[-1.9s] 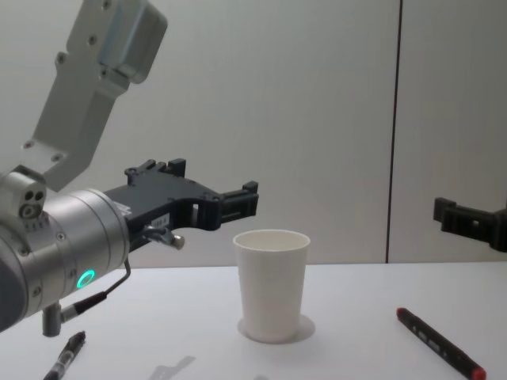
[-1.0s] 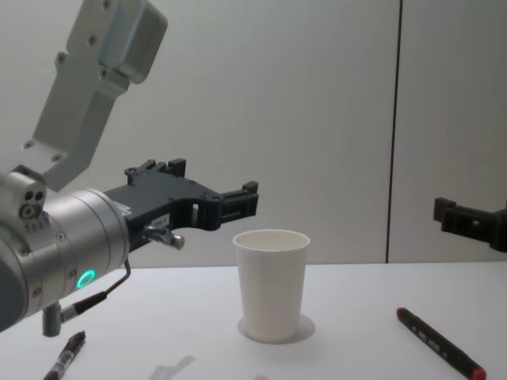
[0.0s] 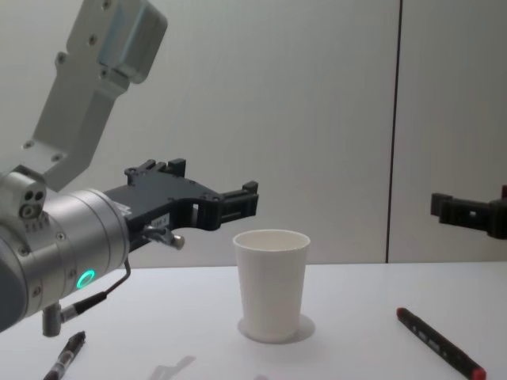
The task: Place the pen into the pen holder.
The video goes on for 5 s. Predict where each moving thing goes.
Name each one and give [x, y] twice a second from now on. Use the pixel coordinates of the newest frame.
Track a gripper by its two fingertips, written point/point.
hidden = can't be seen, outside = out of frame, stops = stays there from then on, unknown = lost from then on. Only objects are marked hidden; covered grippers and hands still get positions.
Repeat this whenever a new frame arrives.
right gripper: [436, 203]/[505, 196] [429, 215]/[495, 207] [427, 236]/[489, 230] [417, 260]/[477, 254] [401, 283]/[462, 279] [390, 296]/[451, 294] [389, 301]/[449, 299] [386, 310]/[445, 305] [389, 314]/[442, 307] [392, 316]/[439, 308] [400, 320]/[420, 314]

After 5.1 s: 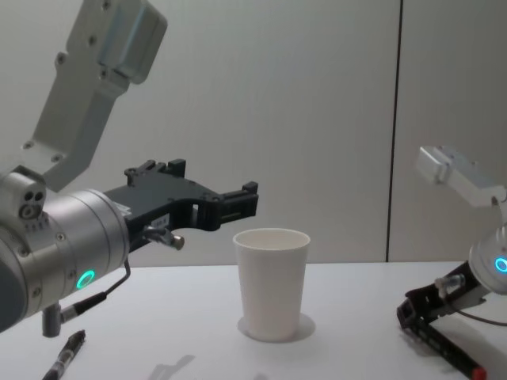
black marker with red ends: [440, 344] [443, 343] [440, 332] [437, 295] [431, 259] [410, 224] [390, 190] [364, 171] [336, 161] [312, 150] [292, 140]
right gripper: [402, 321]/[414, 316] [402, 325]/[413, 318] [398, 309]/[409, 302] [397, 268]/[407, 262] [393, 228]/[404, 222] [379, 191]/[392, 184] [364, 154]/[380, 146] [343, 134]/[359, 126] [318, 125]/[334, 116] [296, 113]/[313, 105] [277, 103]/[294, 96]

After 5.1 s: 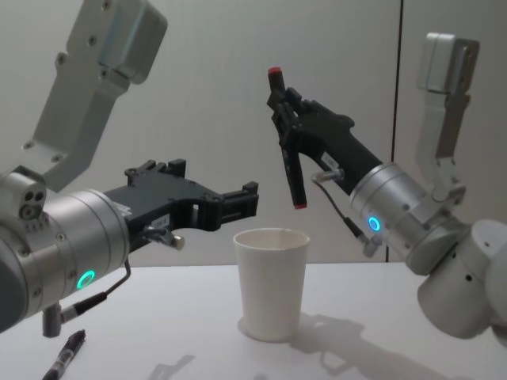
black marker with red ends: [288, 138] [284, 146] [278, 234] [262, 260] [257, 269] stops
right gripper: [273, 101]/[290, 94] [269, 110]/[287, 103] [266, 111]/[294, 109] [258, 119]/[306, 115] [271, 130]/[325, 126] [295, 142]/[348, 140] [331, 146]/[387, 144] [366, 158]/[425, 155] [398, 190]/[460, 185] [427, 225]/[490, 218] [434, 234]/[498, 226]

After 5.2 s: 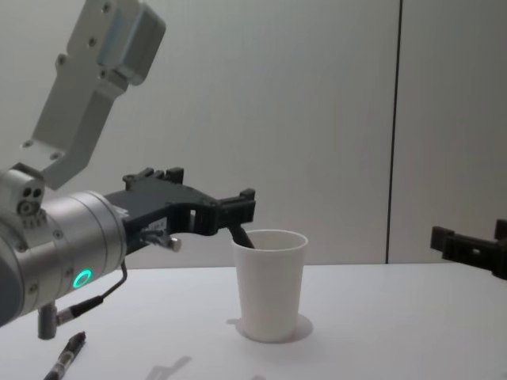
left gripper: [177, 173]/[249, 196] [153, 204]/[222, 229] [129, 232]/[195, 257] [105, 257]/[169, 281] [79, 283]/[142, 305] [52, 313]/[112, 333] [31, 339]/[90, 358] [24, 350]/[84, 368] [29, 355]/[79, 371] [39, 362]/[71, 372] [48, 369]/[63, 374]

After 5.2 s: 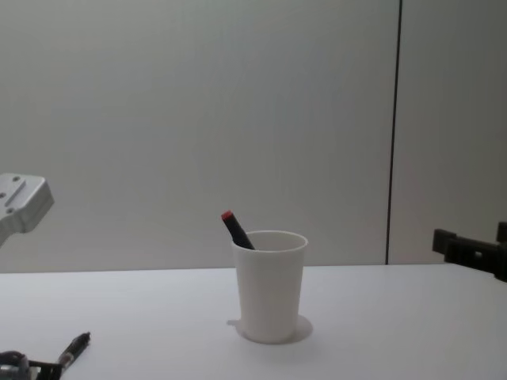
black and clear ballpoint pen: [60, 367] [61, 347] [76, 287] [104, 229] [148, 176] [210, 161] [272, 168] [310, 175] [331, 183] [334, 184] [337, 185]
left gripper: [52, 371]/[59, 374] [53, 353]/[62, 357] [66, 297]/[74, 301] [89, 239]/[100, 243] [126, 187]/[140, 192] [184, 171]/[198, 177] [246, 179]/[260, 185] [282, 187]/[297, 193] [303, 194]/[318, 200] [306, 195]/[321, 201] [309, 196]/[324, 202]
right gripper: [439, 240]/[503, 232] [439, 240]/[503, 232] [439, 240]/[503, 232] [439, 240]/[503, 232] [439, 240]/[503, 232] [439, 240]/[503, 232] [439, 240]/[503, 232] [439, 240]/[503, 232] [439, 240]/[503, 232] [444, 222]/[503, 223] [448, 204]/[503, 215]

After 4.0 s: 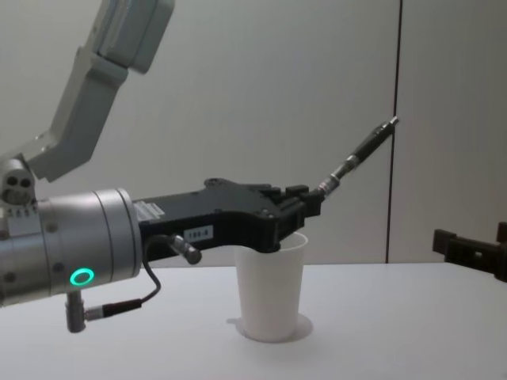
black and clear ballpoint pen: [331, 183] [334, 184] [337, 185] [340, 186] stops
left gripper: [303, 194]/[318, 200] [306, 195]/[321, 201] [309, 196]/[324, 202] stops
right gripper: [439, 240]/[503, 232] [444, 222]/[503, 223] [448, 204]/[503, 215] [453, 186]/[503, 206] [433, 156]/[473, 189] [398, 140]/[434, 183] [363, 131]/[399, 179] [343, 126]/[378, 175] [332, 129]/[365, 174] [332, 138]/[353, 168] [336, 146]/[344, 160]

